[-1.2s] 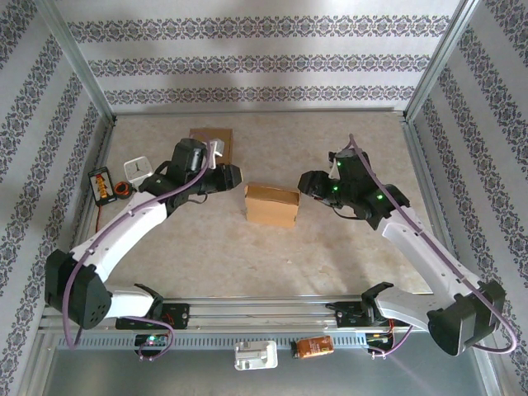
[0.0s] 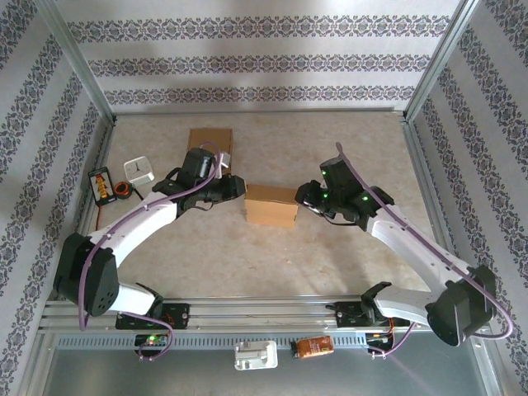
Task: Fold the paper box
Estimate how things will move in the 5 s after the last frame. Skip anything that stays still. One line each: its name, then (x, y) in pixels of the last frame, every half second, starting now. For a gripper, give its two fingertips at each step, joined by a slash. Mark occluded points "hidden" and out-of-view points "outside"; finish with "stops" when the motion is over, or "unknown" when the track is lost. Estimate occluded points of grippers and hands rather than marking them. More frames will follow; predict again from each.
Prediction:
brown cardboard box: (271, 206) (271, 206) (272, 234) (272, 220) (272, 205) (271, 177) (271, 149) (275, 153) stops
robot's left gripper: (241, 190)/(246, 188) (243, 194)/(252, 193) (239, 228)/(250, 228) (234, 252)/(249, 251) (255, 228)/(261, 227) (252, 156)/(258, 154) (249, 146)/(260, 142) (247, 143)/(269, 140) (193, 165)/(223, 170) (139, 207)/(167, 201) (155, 190)/(181, 189)
robot's right gripper: (298, 197)/(305, 202) (292, 197)/(302, 202) (304, 231)/(315, 235) (296, 253)/(315, 260) (289, 232)/(297, 236) (284, 157)/(291, 161) (278, 144)/(290, 150) (280, 120)/(305, 127) (330, 172)/(360, 172) (341, 186)/(368, 187) (341, 181)/(368, 181)

